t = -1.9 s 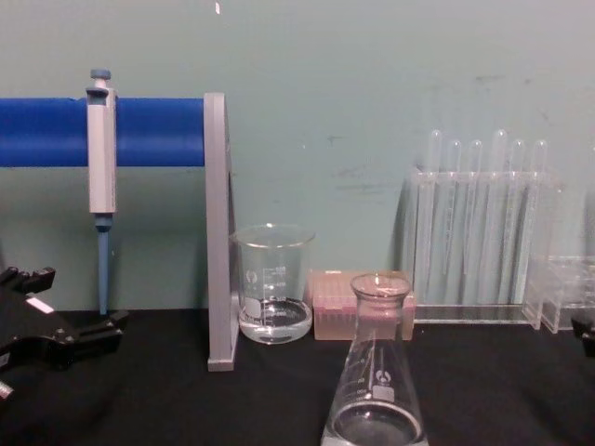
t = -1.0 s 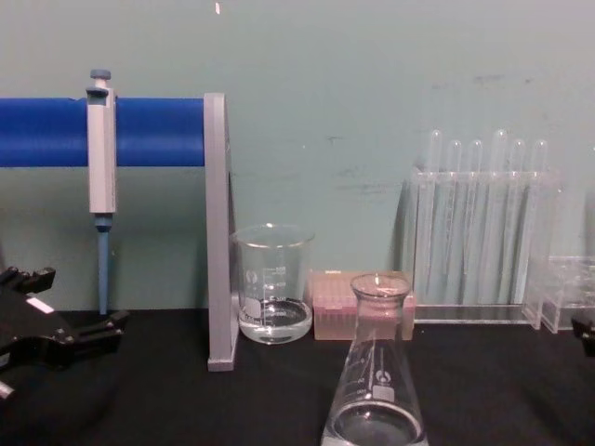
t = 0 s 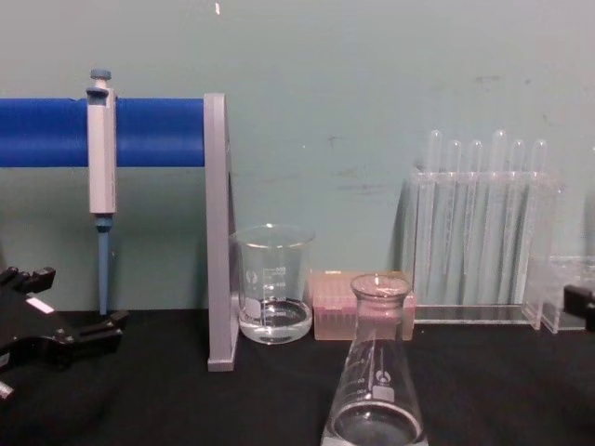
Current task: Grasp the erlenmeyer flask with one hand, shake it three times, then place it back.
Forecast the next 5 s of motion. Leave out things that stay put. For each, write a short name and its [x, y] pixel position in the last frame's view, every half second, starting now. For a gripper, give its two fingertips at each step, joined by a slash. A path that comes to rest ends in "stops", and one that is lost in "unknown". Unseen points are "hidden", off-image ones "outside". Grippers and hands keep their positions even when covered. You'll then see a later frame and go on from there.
glass erlenmeyer flask: [376, 379] [376, 379] [376, 379] [376, 379] [376, 379] [376, 379] [376, 379] [376, 379] [376, 379] [375, 378] [393, 324]
robot's right gripper: [570, 296]/outside [516, 335]/[573, 292] [447, 342]/[506, 299] [398, 346]/[457, 306] [361, 341]/[419, 303] [335, 335]/[393, 297] [326, 334]/[385, 297] [324, 335]/[383, 297] [333, 328]/[375, 301] [342, 322]/[368, 305] [353, 274]/[380, 260]

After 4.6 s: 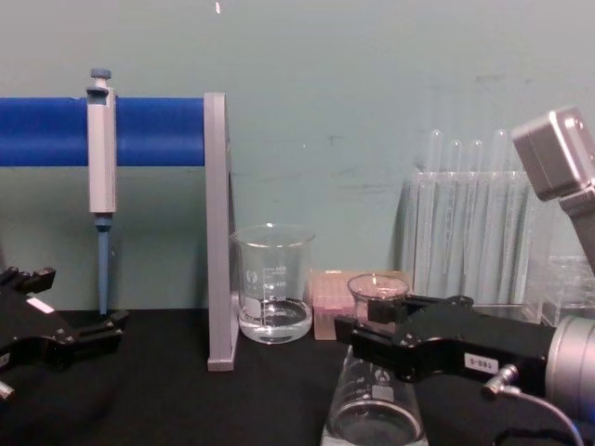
glass erlenmeyer flask: [375, 378] [397, 310] [420, 242] [435, 201] [424, 211] [389, 232] [351, 266] [334, 281] [331, 281] [360, 246] [410, 217]
robot's right gripper: [341, 322]/[368, 305] [359, 248]/[387, 235] [392, 153]/[421, 144] [416, 119]/[445, 111] [408, 126]/[437, 118] [360, 144]/[389, 134] [313, 167]/[341, 153] [288, 181]/[316, 163] [280, 182]/[307, 163] [322, 151]/[350, 137] [387, 127]/[416, 117]

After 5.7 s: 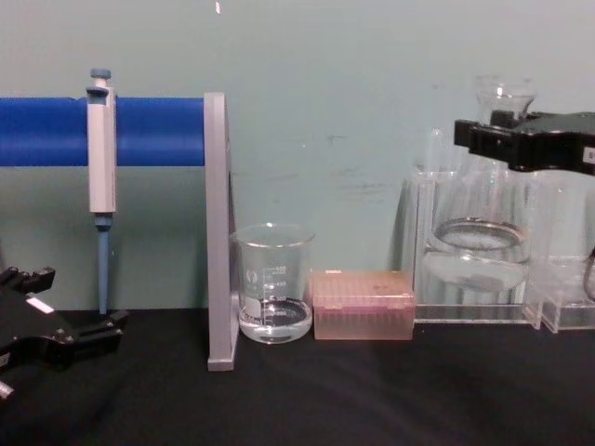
glass erlenmeyer flask: [485, 195] [501, 204] [472, 217] [418, 248] [362, 288] [326, 317] [320, 330] [337, 301] [381, 252] [443, 217] [492, 211]
robot's right gripper: [464, 128]/[493, 120] [485, 135]/[515, 128] [457, 142]/[486, 134] [377, 165]/[406, 154] [309, 199]/[337, 181] [279, 227]/[307, 204] [271, 234]/[298, 209] [294, 209]/[321, 188] [345, 169]/[373, 155] [417, 143]/[447, 134] [472, 142]/[504, 133]

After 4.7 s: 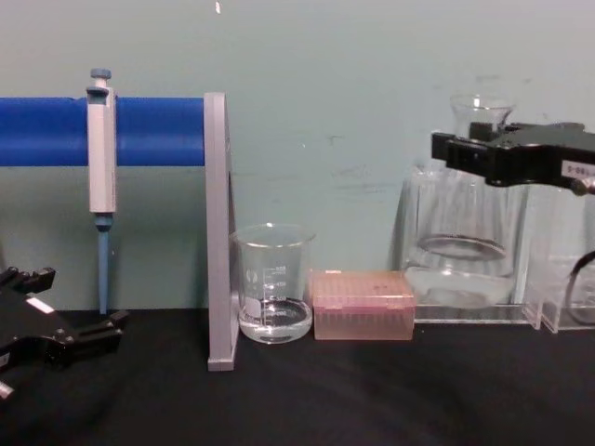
glass erlenmeyer flask: [467, 212] [509, 211] [536, 209] [518, 215] [494, 223] [462, 236] [431, 249] [410, 271] [405, 308] [400, 339] [395, 355]
robot's right gripper: [442, 141]/[473, 132] [485, 142]/[517, 134] [514, 142]/[546, 135] [512, 145]/[544, 137] [459, 153]/[490, 144] [407, 164]/[435, 153] [389, 170]/[417, 157] [380, 197]/[406, 183] [372, 242]/[397, 226] [366, 269]/[390, 253] [361, 288]/[385, 273]

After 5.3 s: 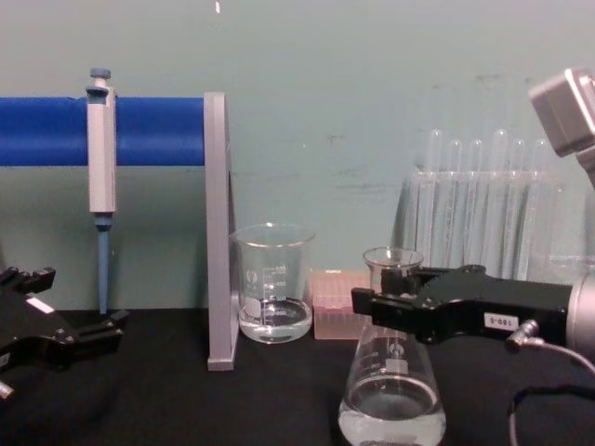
glass erlenmeyer flask: [392, 363] [392, 373] [394, 378] stops
robot's right gripper: [358, 293]/[382, 278] [358, 302]/[381, 287] [356, 307]/[380, 292] [358, 313]/[382, 297] [354, 316]/[385, 295] [344, 323]/[397, 289] [347, 321]/[399, 287] [389, 328]/[439, 292] [455, 322]/[504, 286] [497, 247]/[555, 225] [499, 208]/[568, 195]

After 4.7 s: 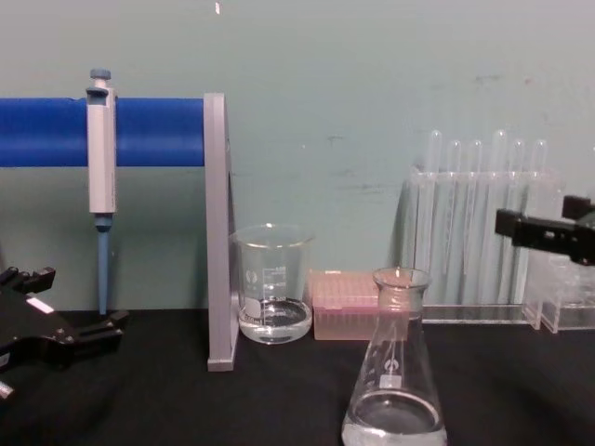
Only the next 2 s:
robot's right gripper: [501, 221]/[565, 205] [491, 228]/[560, 214] [477, 288]/[543, 269] [476, 310]/[541, 291] [476, 310]/[541, 290]

